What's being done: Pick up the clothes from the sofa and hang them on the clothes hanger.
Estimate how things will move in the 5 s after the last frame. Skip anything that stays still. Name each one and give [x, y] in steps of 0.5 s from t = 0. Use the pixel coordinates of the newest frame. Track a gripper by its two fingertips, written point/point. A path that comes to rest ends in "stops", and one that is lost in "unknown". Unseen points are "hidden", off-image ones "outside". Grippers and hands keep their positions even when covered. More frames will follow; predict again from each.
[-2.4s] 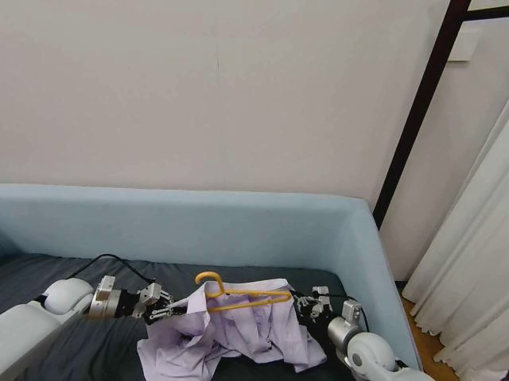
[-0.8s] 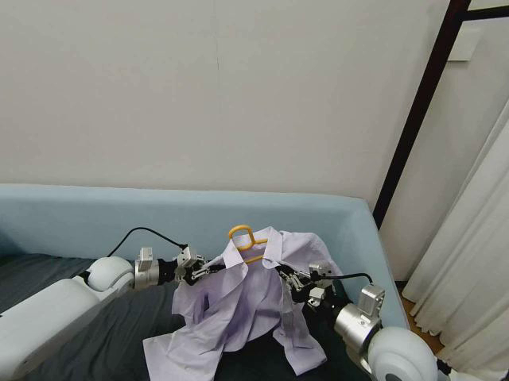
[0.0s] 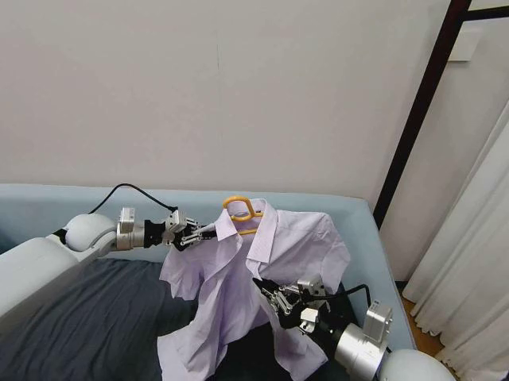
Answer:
lavender shirt: [252, 283] [248, 281] [243, 282] [243, 285] [249, 295] [257, 306] [267, 311] [274, 314] [277, 317] [278, 306] [287, 288]
orange clothes hanger: [253, 221] [244, 217] [236, 217] [232, 223] [239, 235] [248, 249] [264, 258] [274, 263] [274, 264] [281, 248] [296, 222]
robot's left gripper: [219, 231]/[219, 232] [215, 224]/[215, 225] [202, 227]/[202, 228] [200, 227]/[200, 228] [207, 231]/[207, 231] [218, 246]/[218, 247] [238, 253]/[237, 254] [245, 257]/[245, 258] [243, 261]/[243, 262] [243, 238]/[242, 251] [224, 212]/[230, 245]
robot's right gripper: [257, 280]/[257, 280] [255, 288]/[255, 288] [267, 287]/[256, 296] [306, 267]/[279, 286] [318, 246]/[292, 274] [328, 251]/[314, 284] [331, 262]/[316, 294] [327, 273]/[320, 288] [323, 281]/[322, 283] [322, 274]/[322, 275] [332, 255]/[331, 255]

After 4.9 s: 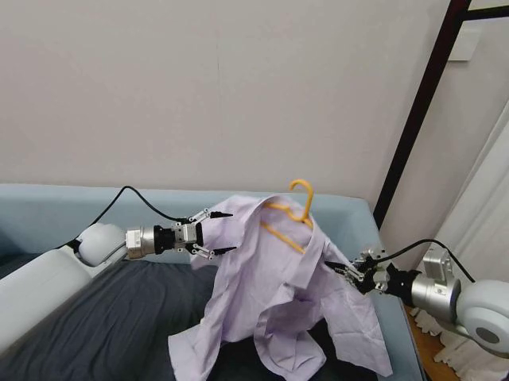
lavender shirt: [279, 291] [319, 275] [337, 267] [340, 263] [341, 263] [341, 263] [344, 260] [349, 250] [355, 247] [361, 249] [367, 251]
orange clothes hanger: [290, 227] [318, 204] [328, 191] [327, 186] [327, 185] [328, 185] [333, 181] [341, 170] [350, 167] [359, 168] [368, 169]
robot's left gripper: [232, 218]/[235, 246] [208, 195]/[229, 226] [222, 175]/[253, 197] [256, 175]/[285, 192] [268, 182]/[285, 190] [278, 189]/[279, 189] [289, 186]/[289, 186] [302, 177]/[302, 177] [276, 185]/[283, 190] [222, 210]/[246, 219] [181, 249]/[214, 256]
robot's right gripper: [328, 264]/[327, 265] [355, 235]/[355, 236] [370, 226]/[369, 227] [369, 224]/[369, 225] [369, 227]/[368, 227] [370, 224]/[370, 224] [373, 222]/[373, 222] [385, 210]/[384, 210] [384, 206]/[383, 206] [398, 205]/[397, 205] [400, 210]/[399, 211]

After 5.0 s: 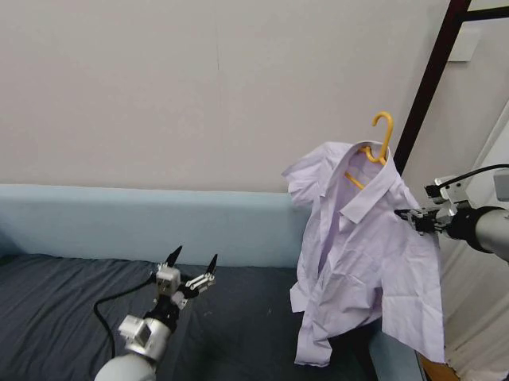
lavender shirt: [367, 251] [381, 253] [398, 248] [433, 242] [450, 245] [452, 221] [455, 196] [452, 177] [439, 164] [438, 146] [437, 144]
orange clothes hanger: [368, 169] [386, 169] [419, 161] [473, 151] hidden hidden hidden [483, 103] [472, 74] [471, 53] [471, 49]
robot's left gripper: [181, 249]/[214, 256] [155, 305]/[191, 305] [149, 312]/[186, 311] stops
robot's right gripper: [400, 210]/[399, 211] [423, 210]/[422, 210] [447, 206]/[446, 206] outside outside outside [498, 168]/[498, 168] [500, 127]/[499, 127] [490, 112]/[489, 112] [483, 85]/[482, 85] [478, 80]/[478, 80]

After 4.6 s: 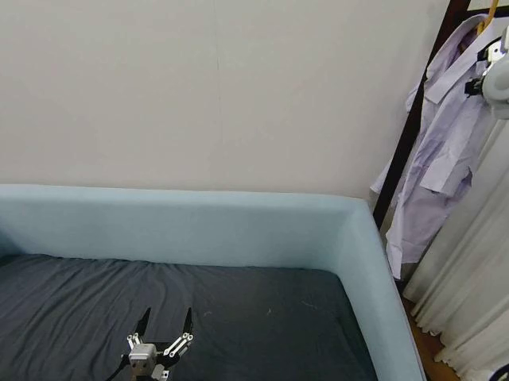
lavender shirt: [438, 143] [437, 145] [423, 147] [422, 151] [426, 154] stops
orange clothes hanger: [471, 49] [471, 49] hidden hidden hidden [465, 58] [463, 59] stops
robot's right gripper: [485, 81]/[484, 81] [478, 82]/[477, 82] [457, 75]/[456, 75] [461, 80]/[460, 80] [461, 88]/[453, 87] [466, 74]/[432, 76] [466, 117]/[422, 118] [389, 189]/[356, 192] [421, 282]/[383, 285] [427, 314]/[385, 317] [415, 308]/[375, 309]

